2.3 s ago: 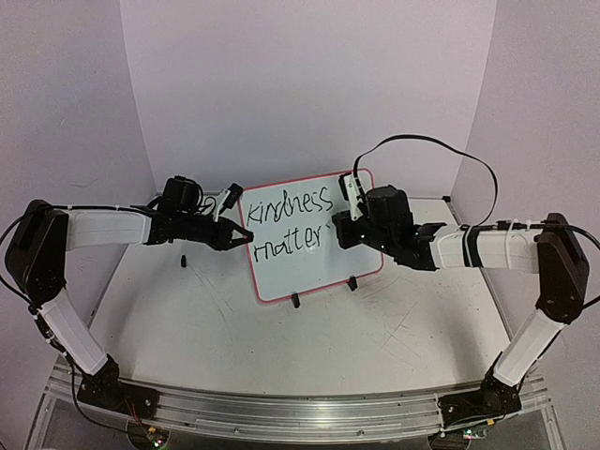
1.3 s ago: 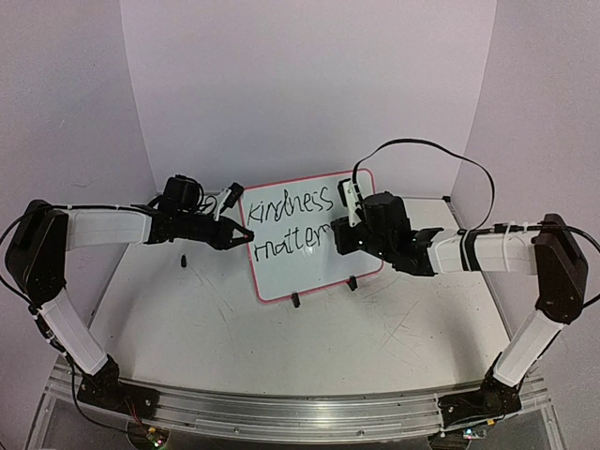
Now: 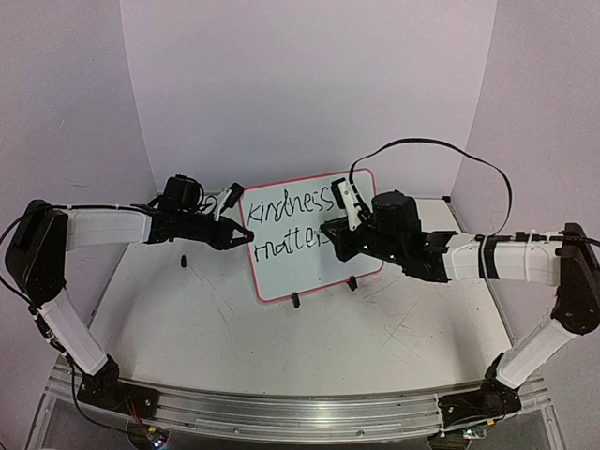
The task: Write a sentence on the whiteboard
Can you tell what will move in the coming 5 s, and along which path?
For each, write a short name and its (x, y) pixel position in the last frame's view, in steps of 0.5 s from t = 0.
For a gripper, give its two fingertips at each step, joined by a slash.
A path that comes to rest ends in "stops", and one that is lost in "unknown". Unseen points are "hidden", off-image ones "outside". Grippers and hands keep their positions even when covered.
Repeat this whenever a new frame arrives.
black marker: (330, 232) (280, 268) (283, 262) (286, 266) (292, 278) (289, 272) (292, 266) (299, 265) (303, 272) (302, 270) (301, 262)
robot's right gripper: (323, 228)/(325, 227) (275, 265)/(276, 263) (276, 260)/(278, 258) (280, 264)/(282, 262) (285, 277)/(287, 276) (284, 269)/(285, 267) (288, 260)/(290, 259) (295, 262)/(297, 261) (298, 270)/(300, 268) (296, 265)/(298, 264) (296, 258)/(298, 257)

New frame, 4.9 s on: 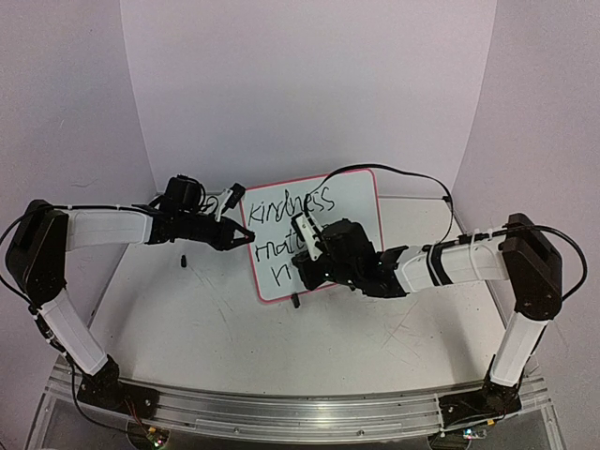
black marker: (300, 262) (305, 259) (312, 273) (319, 252) (315, 257) (315, 259) (318, 266) (319, 268) (318, 258) (319, 252) (320, 252)
robot's right gripper: (296, 259)/(298, 258) (301, 254)/(303, 253) (307, 270)/(309, 269) (312, 250)/(314, 248) (309, 254)/(311, 252) (308, 253)/(310, 252) (312, 266)/(314, 265) (315, 265)/(317, 264) (313, 254)/(315, 253) (314, 248)/(316, 247) (315, 249)/(317, 248)

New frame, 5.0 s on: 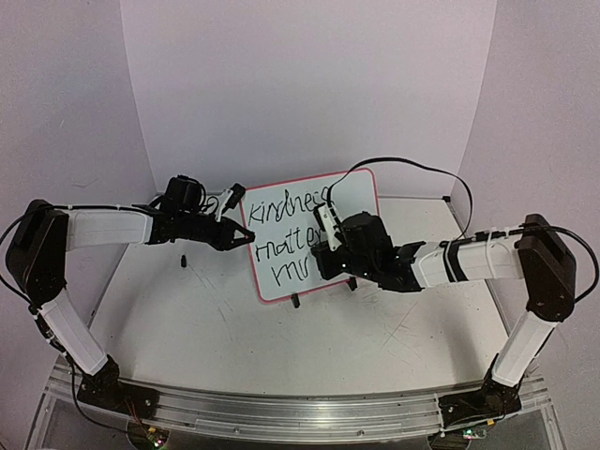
black marker: (320, 252) (326, 268) (333, 250) (334, 248) (331, 251) (329, 260) (333, 264) (334, 250) (332, 250) (329, 252) (327, 255)
robot's right gripper: (315, 249)/(317, 248) (321, 265)/(323, 264) (330, 245)/(332, 244) (328, 245)/(330, 244) (325, 247)/(328, 246) (323, 257)/(325, 257) (327, 264)/(329, 263) (329, 247)/(331, 246) (327, 245)/(329, 244) (324, 249)/(326, 248) (322, 252)/(324, 251)

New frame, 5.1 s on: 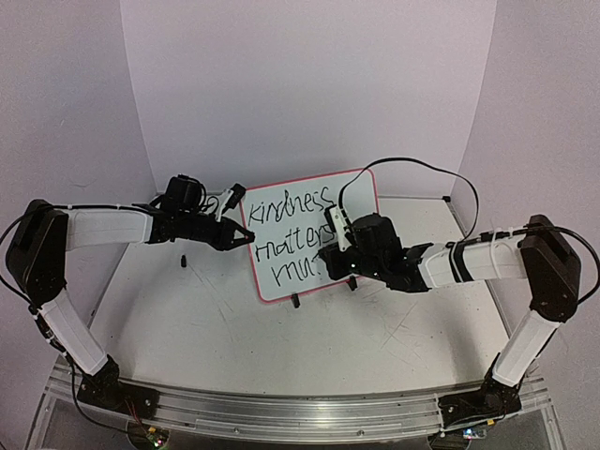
black marker: (327, 255) (329, 262) (332, 266) (338, 260) (340, 249) (339, 245) (340, 245) (342, 245) (342, 246) (343, 249) (344, 258)
robot's right gripper: (322, 252)/(324, 251) (324, 259)/(326, 258) (327, 263)/(329, 262) (337, 253)/(339, 253) (334, 241)/(336, 240) (333, 241)/(335, 240) (334, 241)/(336, 240) (336, 242)/(338, 241) (335, 241)/(337, 240) (337, 246)/(339, 245) (338, 260)/(340, 259)

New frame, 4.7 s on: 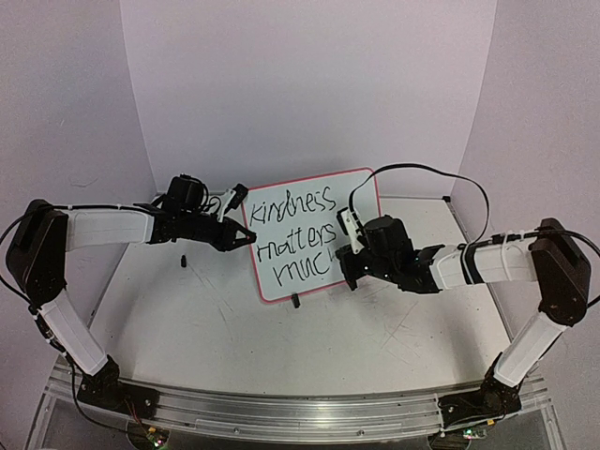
black marker: (344, 256) (344, 260) (343, 261) (341, 253) (344, 248) (349, 251) (353, 259) (355, 258) (358, 258) (357, 260) (372, 244)
robot's left gripper: (251, 238)/(253, 239) (251, 238)/(253, 239) (251, 238)/(253, 239) (251, 237)/(253, 238) (251, 237)/(253, 238) (251, 238)/(253, 239) (251, 238)/(253, 239) (251, 238)/(253, 239) (251, 238)/(253, 239) (251, 238)/(253, 239) (233, 230)/(244, 236)
robot's right gripper: (338, 253)/(340, 252) (338, 261)/(340, 260) (337, 260)/(340, 259) (335, 249)/(337, 248) (337, 244)/(339, 243) (344, 243)/(346, 242) (347, 258)/(350, 257) (353, 248)/(355, 248) (353, 255)/(355, 254) (353, 257)/(355, 256) (371, 226)/(373, 225)

